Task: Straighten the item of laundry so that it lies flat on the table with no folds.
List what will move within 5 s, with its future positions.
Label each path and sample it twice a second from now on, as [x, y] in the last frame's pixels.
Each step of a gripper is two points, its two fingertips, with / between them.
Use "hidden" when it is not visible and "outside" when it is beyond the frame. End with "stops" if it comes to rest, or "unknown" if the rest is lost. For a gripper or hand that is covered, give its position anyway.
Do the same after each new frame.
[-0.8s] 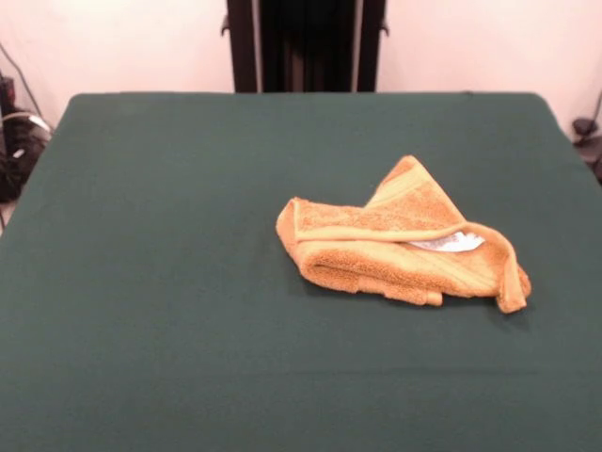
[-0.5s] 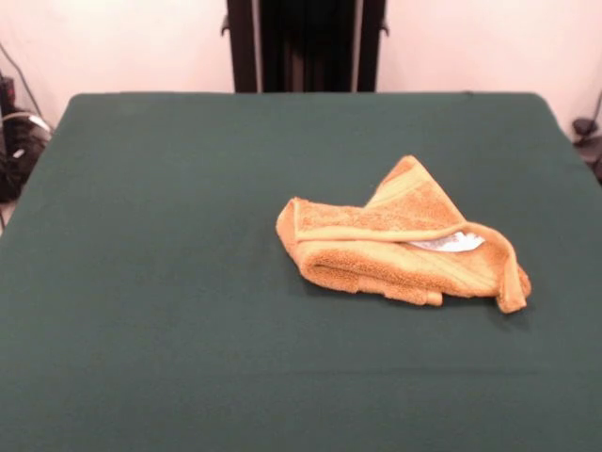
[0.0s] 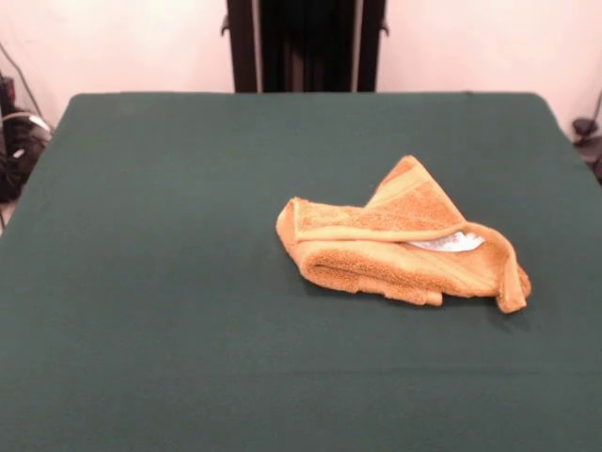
gripper: outside [362, 81]/[316, 75] [375, 157]/[332, 153] [381, 200]/[340, 197] [394, 228]/[356, 226] [401, 246]/[365, 244] [400, 252]/[364, 251] [374, 258]/[372, 258] [373, 264]/[373, 264] [394, 266]/[363, 265] [397, 267]/[361, 265]

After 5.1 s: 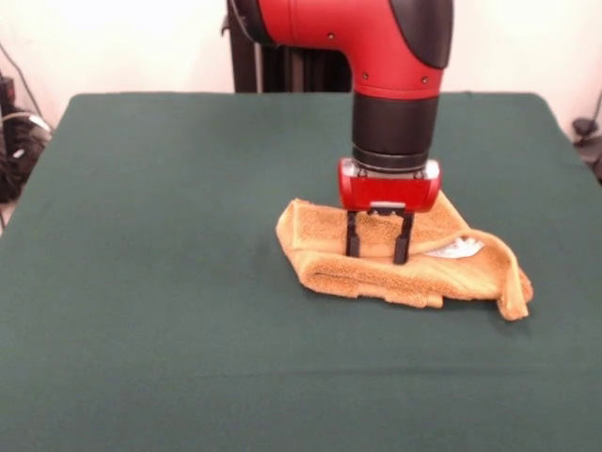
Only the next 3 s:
gripper: [398, 266]/[362, 264] [419, 254]/[383, 250] [443, 238]/[407, 234] [408, 244]/[372, 238] [390, 248]/[354, 241] [387, 258]/[352, 251] [384, 265]/[349, 260]

